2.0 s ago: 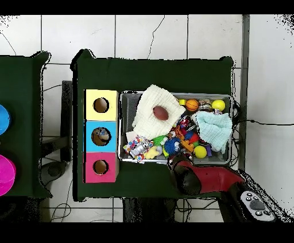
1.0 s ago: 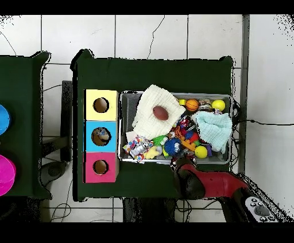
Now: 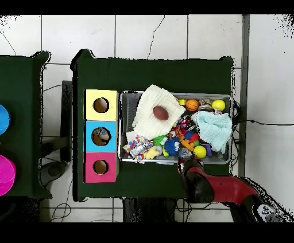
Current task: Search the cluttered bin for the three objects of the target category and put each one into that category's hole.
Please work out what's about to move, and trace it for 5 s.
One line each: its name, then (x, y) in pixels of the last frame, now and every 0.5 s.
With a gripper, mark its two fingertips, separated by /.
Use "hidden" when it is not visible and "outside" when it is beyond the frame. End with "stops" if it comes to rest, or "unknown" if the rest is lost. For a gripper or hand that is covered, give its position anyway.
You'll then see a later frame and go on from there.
gripper: (184, 157)/(193, 156) (184, 157)/(192, 156) (183, 157)/(192, 155) (181, 154)/(189, 152) (181, 149)/(189, 147) (179, 147)/(187, 145) (178, 149)/(186, 147) (179, 148)/(187, 147) stops

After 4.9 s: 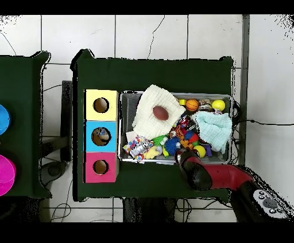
gripper: (180, 149)/(188, 147) (180, 149)/(188, 147) (182, 148)/(186, 147) (182, 147)/(185, 146) (185, 145)/(186, 145) (186, 141)/(186, 141) (184, 138)/(184, 138) (182, 137)/(182, 137) (180, 138)/(183, 137) (178, 139)/(186, 137) (181, 141)/(190, 139)

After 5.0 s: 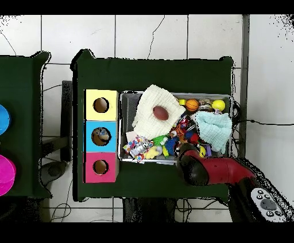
gripper: (181, 141)/(190, 139) (185, 148)/(193, 146) (185, 149)/(193, 148) (184, 149)/(192, 148) (182, 150)/(190, 148) stops

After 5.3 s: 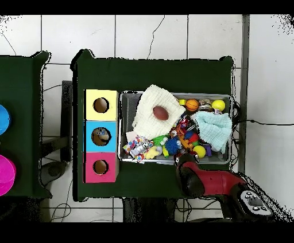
blue spiky ball: (173, 146) (173, 146) (173, 146) (173, 145) (172, 145) (171, 144) (170, 143) (169, 141) hidden hidden hidden
gripper: (182, 149)/(189, 148) (182, 149)/(188, 148) (183, 149)/(187, 148) (183, 149)/(186, 148) (180, 149)/(184, 148) (178, 147)/(182, 146) (176, 146)/(179, 145) (174, 144)/(178, 143) (171, 136)/(171, 136) (167, 127)/(167, 127) (171, 124)/(171, 124)

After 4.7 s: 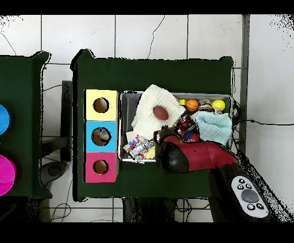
gripper: (168, 125)/(168, 125) (175, 123)/(175, 123) (183, 124)/(183, 124) (189, 126)/(189, 126) (184, 129)/(193, 128) (183, 136)/(192, 134) (182, 144)/(190, 141) (182, 150)/(190, 146) (188, 147)/(196, 143) (190, 141)/(198, 138) (189, 141)/(197, 138)

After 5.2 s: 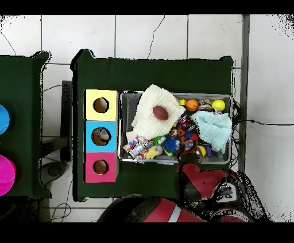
gripper: (188, 144)/(195, 140) (188, 144)/(196, 140) (189, 143)/(196, 140) (194, 140)/(202, 138) (197, 139)/(205, 137) (192, 136)/(200, 134) (189, 133)/(197, 131) (184, 136)/(193, 134) (181, 141)/(189, 139) (184, 140)/(192, 138) (185, 136)/(194, 134)

